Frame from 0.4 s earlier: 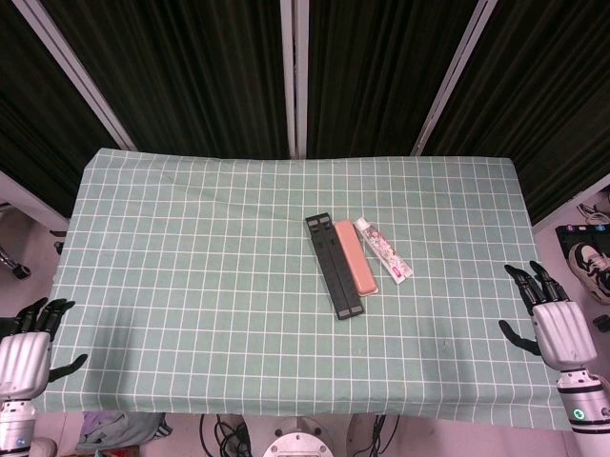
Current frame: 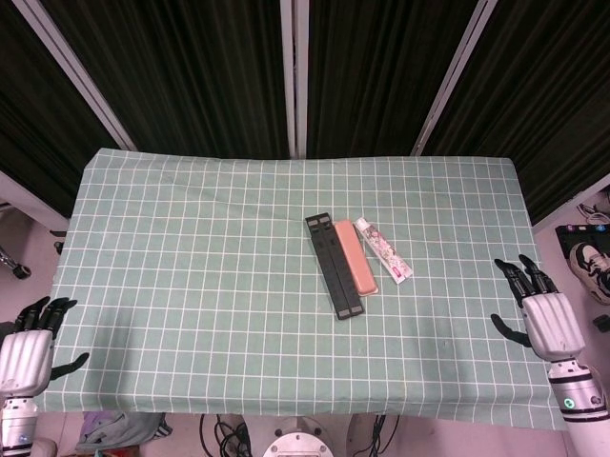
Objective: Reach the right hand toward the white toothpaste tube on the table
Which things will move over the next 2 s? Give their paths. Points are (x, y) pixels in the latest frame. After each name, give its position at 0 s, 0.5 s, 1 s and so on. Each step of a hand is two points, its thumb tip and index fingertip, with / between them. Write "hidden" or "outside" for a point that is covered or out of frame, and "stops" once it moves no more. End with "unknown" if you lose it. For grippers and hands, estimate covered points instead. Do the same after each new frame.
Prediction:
left robot hand: (89, 353)/(76, 301) (85, 362)/(71, 310) (79, 368)/(64, 316) (73, 371)/(57, 320) (67, 376)/(48, 325)
right robot hand: (492, 315)/(495, 260) (435, 284)/(436, 225) (383, 269)/(384, 213) (368, 260)/(370, 211) (362, 249)/(360, 221)

